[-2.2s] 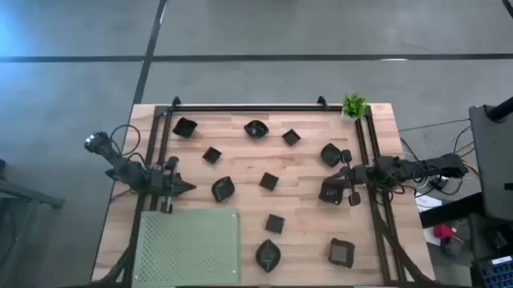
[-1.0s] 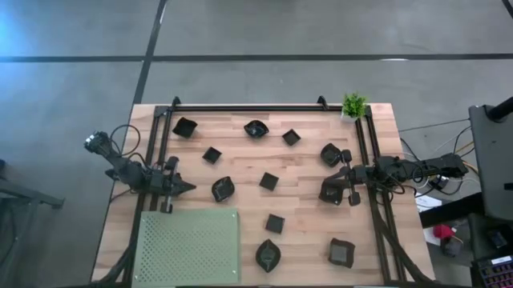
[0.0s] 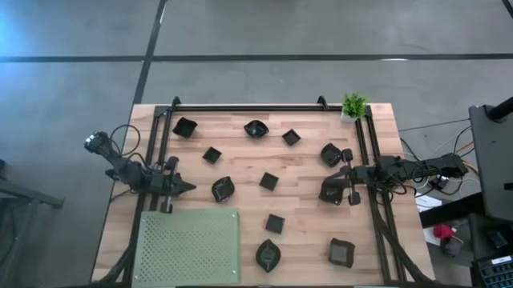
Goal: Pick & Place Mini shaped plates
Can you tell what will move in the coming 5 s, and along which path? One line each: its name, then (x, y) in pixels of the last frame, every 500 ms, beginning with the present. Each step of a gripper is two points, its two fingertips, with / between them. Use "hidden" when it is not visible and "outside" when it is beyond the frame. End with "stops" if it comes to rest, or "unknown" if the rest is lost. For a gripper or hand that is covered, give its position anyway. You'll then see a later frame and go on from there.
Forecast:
robot's right gripper: (324, 179)/(324, 179) (326, 177)/(326, 177) (342, 164)/(342, 164) (343, 157)/(343, 157) (320, 162)/(320, 162) (312, 149)/(312, 149) (311, 144)/(311, 144) (317, 150)/(317, 149) (322, 163)/(324, 153) (333, 175)/(333, 165) (329, 183)/(328, 172)

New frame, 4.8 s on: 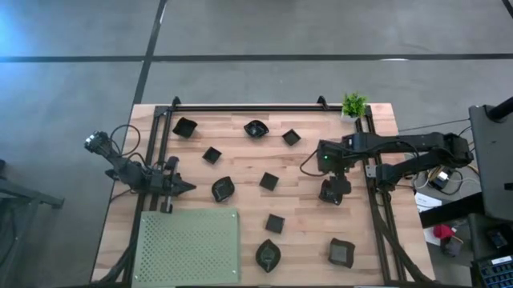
black square mini plate: (331, 192) (331, 192) (331, 192) (331, 192) (332, 191) (324, 186) (310, 170) (298, 160) (288, 149) (277, 135) (270, 119)
robot's left gripper: (196, 189)/(196, 189) (196, 189)/(196, 189) (196, 189)/(196, 189) (196, 189)/(196, 189) (196, 189)/(196, 189) (196, 189)/(196, 189) (196, 189)/(196, 189) (195, 189)/(195, 189) (192, 173)/(192, 173) (206, 163)/(206, 163) (218, 152)/(218, 152)
robot's right gripper: (330, 183)/(329, 172) (329, 184)/(328, 174) (330, 187)/(329, 177) (331, 188)/(330, 179) (329, 184)/(329, 184) (320, 177)/(320, 177) (310, 158)/(310, 158) (298, 148)/(298, 148) (293, 146)/(293, 146) (281, 129)/(281, 129) (279, 108)/(279, 108)

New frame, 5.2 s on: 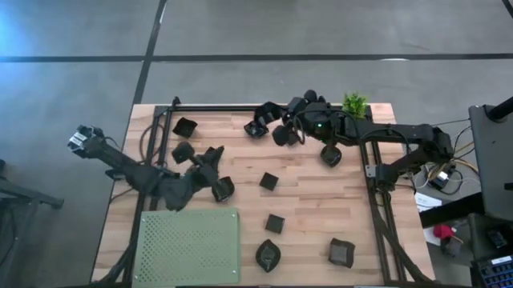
black square mini plate: (268, 114) (262, 114) (260, 114) (256, 116) (256, 116) (256, 117) (256, 117) (256, 118) (255, 119) (244, 136) (216, 177)
robot's left gripper: (223, 146)/(223, 146) (231, 139)/(231, 139) (234, 133)/(238, 137) (240, 125)/(244, 129) (241, 119)/(245, 122) (242, 116)/(245, 118) (243, 116)/(243, 116) (244, 117)/(244, 117) (243, 115)/(243, 115) (235, 126)/(235, 126) (211, 167)/(211, 167)
robot's right gripper: (275, 107)/(275, 107) (269, 107)/(269, 107) (267, 107)/(267, 107) (264, 109)/(264, 109) (264, 109)/(264, 109) (264, 108)/(264, 108) (264, 109)/(264, 109) (259, 118)/(264, 111) (263, 127)/(269, 116) (280, 127)/(285, 116) (288, 137)/(293, 125)

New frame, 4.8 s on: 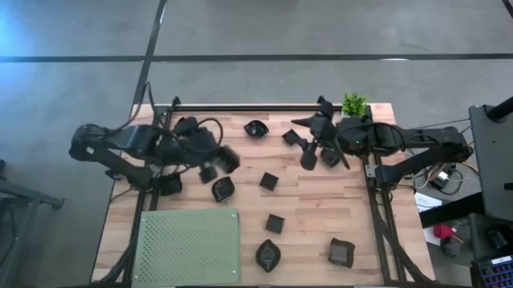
black square mini plate: (227, 159) (196, 212) (180, 229) (165, 246) (153, 259) stops
robot's left gripper: (219, 149)/(219, 149) (197, 197)/(197, 197) (171, 231)/(171, 231) (159, 244)/(159, 244) (155, 244)/(155, 244) (159, 241)/(159, 241) (161, 238)/(162, 241) (154, 240)/(154, 243) (174, 218)/(174, 221) (196, 177)/(197, 180) (200, 169)/(201, 172)
robot's right gripper: (287, 135)/(292, 123) (290, 139)/(294, 127) (288, 157)/(289, 144) (288, 162)/(288, 149) (288, 162)/(288, 149) (288, 162)/(288, 149) (288, 162)/(288, 149) (288, 162)/(288, 149) (289, 160)/(289, 148) (291, 146)/(293, 135) (282, 138)/(285, 129)

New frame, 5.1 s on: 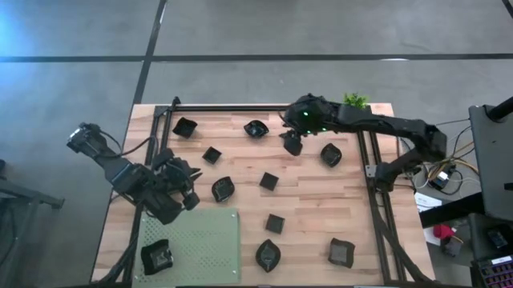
black leaf-shaped mini plate: (256, 129) (256, 129) (256, 129) (256, 129) (256, 129) (256, 129) (256, 129) (257, 130) (253, 124) (246, 129) (239, 141)
robot's left gripper: (200, 170)/(202, 172) (200, 170)/(202, 173) (201, 170)/(202, 173) (201, 171)/(202, 173) (201, 171)/(202, 173) (201, 171)/(202, 173) (201, 171)/(202, 173) (201, 171)/(202, 173) (201, 170)/(203, 173) (215, 169)/(217, 172) (219, 152)/(221, 154)
robot's right gripper: (280, 136)/(283, 127) (273, 125)/(277, 118) (271, 124)/(275, 118) (267, 127)/(271, 121) (266, 130)/(270, 124) (266, 131)/(269, 127) (266, 131)/(268, 129) (267, 129)/(267, 129) (263, 117)/(263, 117) (259, 123)/(259, 123) (251, 134)/(251, 134)

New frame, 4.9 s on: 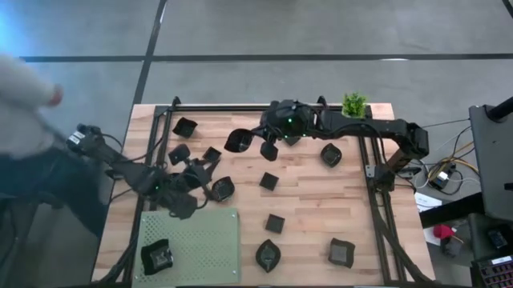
black leaf-shaped mini plate: (239, 141) (237, 143) (236, 142) (236, 141) (236, 141) (236, 142) (236, 158) (218, 197) (195, 233) (190, 248) (189, 248)
robot's left gripper: (218, 155)/(220, 158) (222, 142)/(224, 144) (225, 139)/(227, 141) (225, 136)/(227, 138) (225, 136)/(225, 136) (225, 136)/(225, 136) (230, 145)/(230, 145) (214, 187)/(214, 187) (198, 221)/(198, 221) (196, 234)/(196, 234) (195, 233)/(195, 233)
robot's right gripper: (251, 132)/(251, 132) (250, 134)/(250, 134) (249, 133)/(249, 133) (249, 133)/(249, 133) (249, 133)/(249, 133) (249, 136)/(249, 131) (264, 138)/(265, 128) (283, 147)/(282, 136) (285, 152)/(285, 141) stops

